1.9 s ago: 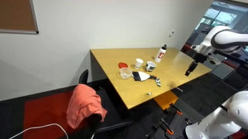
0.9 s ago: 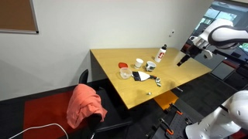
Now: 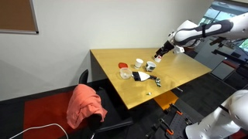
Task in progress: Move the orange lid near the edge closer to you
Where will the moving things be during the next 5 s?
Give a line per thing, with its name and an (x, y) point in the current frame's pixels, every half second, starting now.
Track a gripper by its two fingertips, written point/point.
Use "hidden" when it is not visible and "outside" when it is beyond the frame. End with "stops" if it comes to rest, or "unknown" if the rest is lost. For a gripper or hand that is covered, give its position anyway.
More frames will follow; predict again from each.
gripper: (161, 56)/(155, 57) (158, 55)/(153, 56) (154, 54)/(148, 55) (145, 54)/(138, 55) (140, 59)/(133, 59) (137, 62)/(131, 62) (135, 64)/(129, 64) (134, 65)/(127, 65) (133, 66)/(127, 66) (132, 67)/(127, 67) (130, 68)/(128, 67)

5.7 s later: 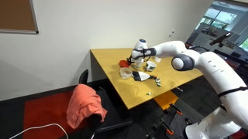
orange lid: (124, 64) (125, 56) (131, 58) (138, 68) (146, 81) (147, 86) (145, 86) (142, 87) (139, 89) (136, 91) (135, 92)
gripper: (130, 65)/(129, 65) (130, 57)/(130, 57) (136, 58)/(136, 58) (142, 66)/(142, 66) (151, 79)/(150, 79) (155, 88)/(154, 88) (150, 85)/(150, 85) (150, 86)/(149, 86) (145, 88)/(145, 88) (143, 89)/(140, 90) (146, 87)/(140, 89)

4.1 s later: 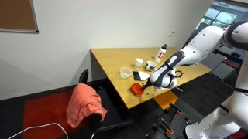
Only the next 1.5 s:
gripper: (144, 89)/(143, 89) (143, 89)/(140, 90) (147, 86)/(140, 88) (151, 80)/(144, 82)

